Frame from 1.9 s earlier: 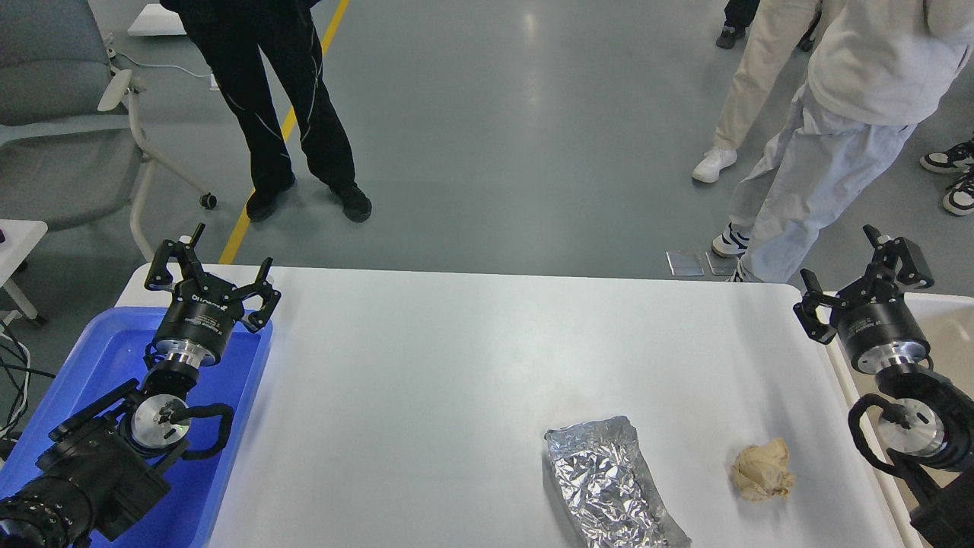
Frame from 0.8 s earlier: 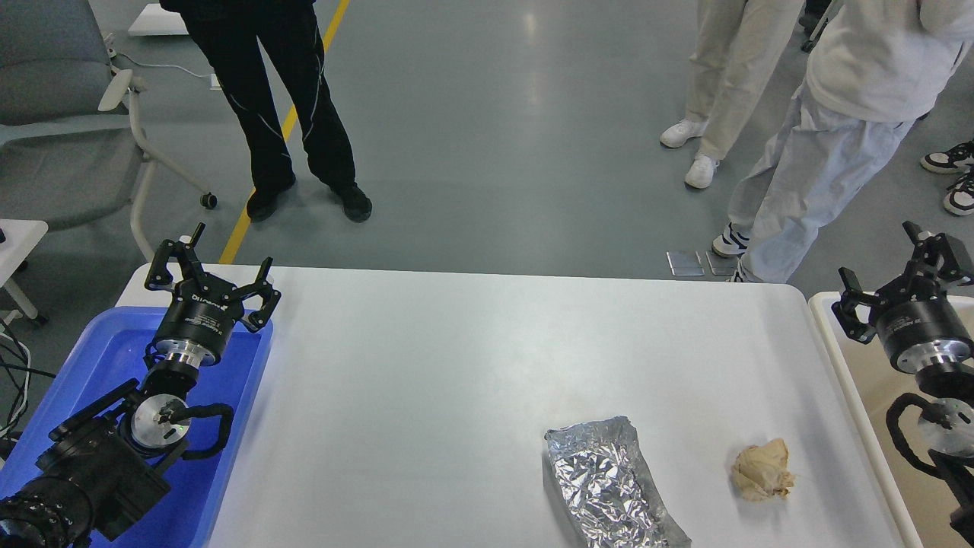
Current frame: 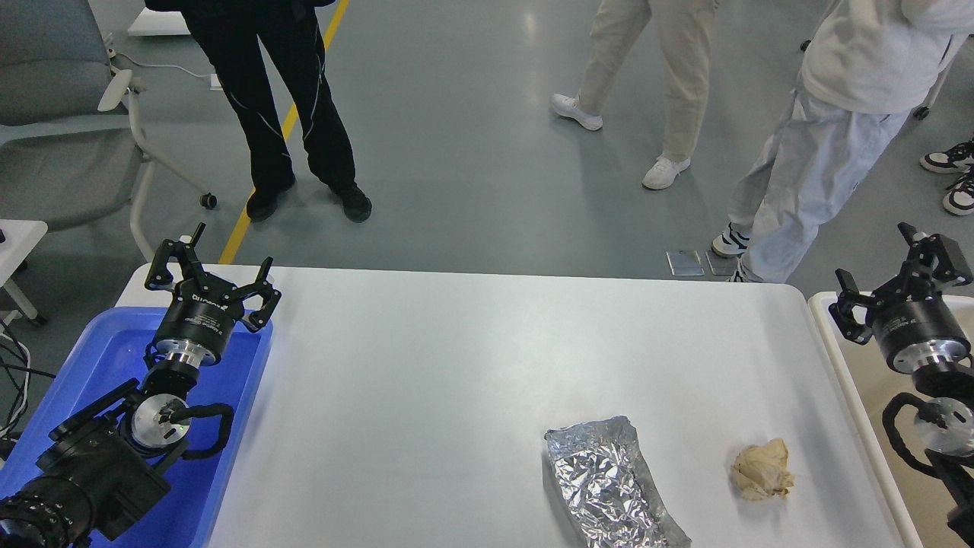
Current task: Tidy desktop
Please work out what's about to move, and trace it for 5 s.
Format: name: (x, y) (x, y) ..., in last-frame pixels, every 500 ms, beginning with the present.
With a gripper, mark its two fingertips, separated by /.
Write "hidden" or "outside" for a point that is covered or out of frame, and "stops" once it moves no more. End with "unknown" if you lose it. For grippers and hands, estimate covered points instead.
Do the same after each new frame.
crumpled aluminum foil tray: (612, 489) (612, 489) (612, 489) (612, 489) (612, 489) (612, 489) (612, 489) (612, 489) (612, 489) (622, 482) (629, 425)
robot's right gripper: (918, 225)/(857, 266) (900, 208)/(843, 252) (821, 169)/(810, 221) (714, 275)/(753, 293) (682, 356)/(725, 354) (629, 417)/(670, 405) (625, 461)/(663, 450) (618, 471)/(654, 461) (629, 479)/(638, 476) (634, 463)/(634, 463) (638, 403)/(638, 403)

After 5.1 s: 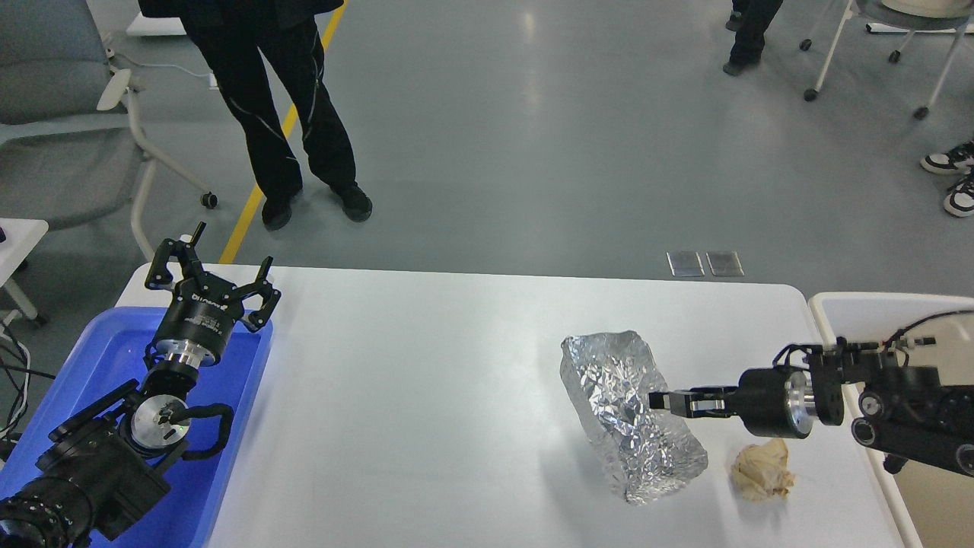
crumpled aluminum foil tray: (630, 416) (686, 234) (764, 149) (945, 157) (972, 273) (972, 328) (959, 396) (939, 431) hidden hidden hidden
robot's right gripper: (642, 385)/(642, 385) (698, 221)/(698, 221) (802, 140)/(802, 140) outside outside outside outside outside outside outside outside

